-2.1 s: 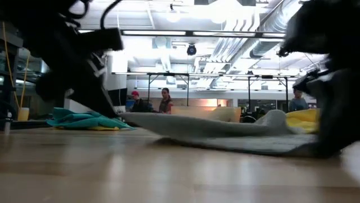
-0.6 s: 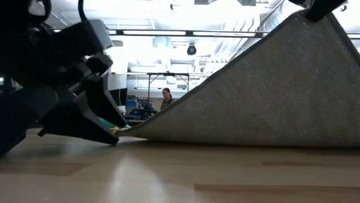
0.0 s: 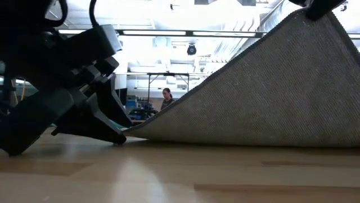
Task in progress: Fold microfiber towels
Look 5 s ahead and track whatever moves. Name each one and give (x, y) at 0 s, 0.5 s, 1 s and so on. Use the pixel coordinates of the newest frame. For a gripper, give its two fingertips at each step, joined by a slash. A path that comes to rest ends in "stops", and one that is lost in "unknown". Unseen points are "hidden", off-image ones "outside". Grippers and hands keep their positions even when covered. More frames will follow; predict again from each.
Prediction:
gray microfiber towel: (278, 100) (276, 103) (279, 112) (294, 125) (299, 125) (301, 123) (301, 123) (301, 123) (298, 121) (283, 111) (267, 101)
robot's left gripper: (135, 127)/(130, 141) (136, 130)/(135, 135) (92, 125)/(92, 125) (119, 116)/(117, 117) (152, 119)/(133, 137) (157, 133)/(147, 148) (149, 131)/(145, 138) (156, 117)/(144, 134) (162, 124)/(150, 142) (155, 127)/(154, 128) (120, 102)/(120, 102)
robot's right gripper: (311, 17)/(311, 17) (312, 17)/(312, 17) outside outside outside outside outside outside outside outside outside

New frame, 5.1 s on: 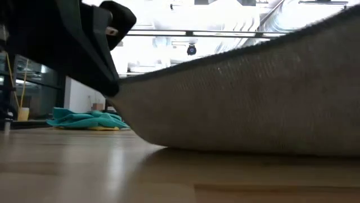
gray microfiber towel: (264, 99) (281, 112) (284, 119) (286, 127) (287, 130) (288, 133) (288, 140) (288, 140) (279, 139) (269, 138) (233, 137)
robot's left gripper: (119, 93)/(119, 93) (171, 83)/(171, 83) (203, 94)/(203, 94) (209, 108)/(209, 108) (211, 106)/(211, 106) (213, 104)/(213, 105) (214, 95)/(216, 98) (213, 103)/(209, 106) (238, 129)/(238, 131) (197, 150)/(197, 150) (143, 148)/(143, 148)
robot's right gripper: outside outside outside outside outside outside outside outside outside (346, 84)/(346, 79) (312, 95)/(311, 89)

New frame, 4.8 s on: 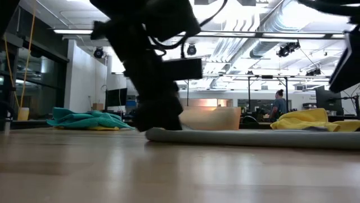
gray microfiber towel: (256, 138) (198, 136) (198, 136) (198, 136) (198, 136) (198, 136) (198, 136) (198, 136) (197, 137) (199, 133) (208, 119)
robot's left gripper: (171, 150)/(171, 150) (129, 137)/(129, 137) (131, 98)/(131, 98) (108, 120)/(98, 124) (116, 142)/(100, 150) (114, 143)/(99, 151) (115, 142)/(100, 151) (112, 143)/(97, 152) (102, 144)/(92, 149) (93, 144)/(93, 144) (107, 99)/(107, 99)
robot's right gripper: (331, 89)/(331, 84) (290, 104)/(286, 98) (295, 91)/(288, 86) (295, 90)/(288, 85) (290, 91)/(283, 86) (286, 109)/(273, 107) (297, 130)/(283, 127) (302, 147)/(288, 142) (302, 147)/(288, 142) (310, 147)/(309, 146) (325, 113)/(325, 113)

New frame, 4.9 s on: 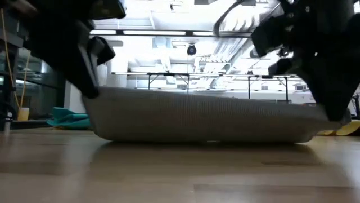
gray microfiber towel: (209, 118) (201, 122) (194, 122) (190, 122) (190, 129) (190, 129) (190, 129) (190, 129) (189, 129) (188, 130) (207, 126)
robot's left gripper: (98, 99)/(98, 99) (118, 113)/(118, 113) (112, 114)/(112, 114) (112, 112)/(112, 112) (121, 101)/(120, 105) (121, 95)/(119, 103) (153, 37)/(148, 33) outside outside outside outside
robot's right gripper: (335, 120)/(335, 120) (281, 111)/(281, 111) (272, 110)/(272, 110) (263, 107)/(263, 107) (261, 108)/(261, 101) (289, 94)/(284, 82) (314, 106)/(317, 106) (276, 114)/(286, 127) (263, 126)/(275, 140) (261, 137)/(268, 142) (311, 127)/(311, 127)

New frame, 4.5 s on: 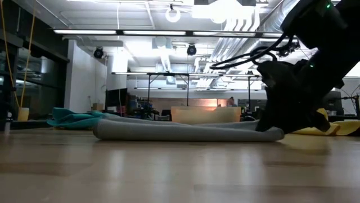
gray microfiber towel: (188, 130) (207, 126) (225, 122) (237, 118) (232, 117) (220, 119) (207, 120) (202, 120) (201, 122) (200, 123) (200, 125)
robot's left gripper: outside outside (127, 24)/(126, 19) (145, 122)/(145, 122) (162, 138)/(162, 138) stops
robot's right gripper: (261, 137)/(268, 142) (311, 127)/(311, 127) (287, 92)/(287, 92) (279, 89)/(279, 89) (263, 83)/(263, 83) (227, 92)/(227, 92) (201, 98)/(201, 98) (189, 99)/(189, 99) (185, 98)/(186, 99) (177, 77)/(186, 95) (214, 72)/(221, 81)

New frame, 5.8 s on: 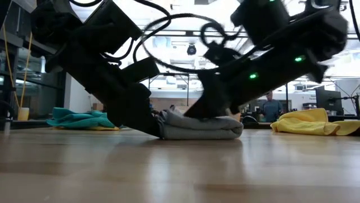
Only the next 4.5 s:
gray microfiber towel: (200, 125) (200, 125) (200, 125) (200, 125) (200, 125) (200, 125) (199, 120) (199, 107) (198, 94) (184, 65)
robot's left gripper: (163, 137)/(163, 137) (163, 137)/(163, 137) (163, 137)/(163, 137) (163, 137)/(163, 137) (162, 138)/(162, 138) (162, 138)/(162, 138) (162, 139)/(162, 139) (147, 125)/(147, 125) (136, 27)/(136, 27) (130, 19)/(130, 19)
robot's right gripper: (184, 116)/(184, 116) (173, 98)/(173, 98) (247, 93)/(250, 93) (244, 116)/(254, 117) (285, 127)/(296, 130) (234, 113)/(246, 128) (210, 121)/(223, 136) (217, 130)/(221, 134) (216, 86)/(217, 86) (196, 47)/(196, 47)

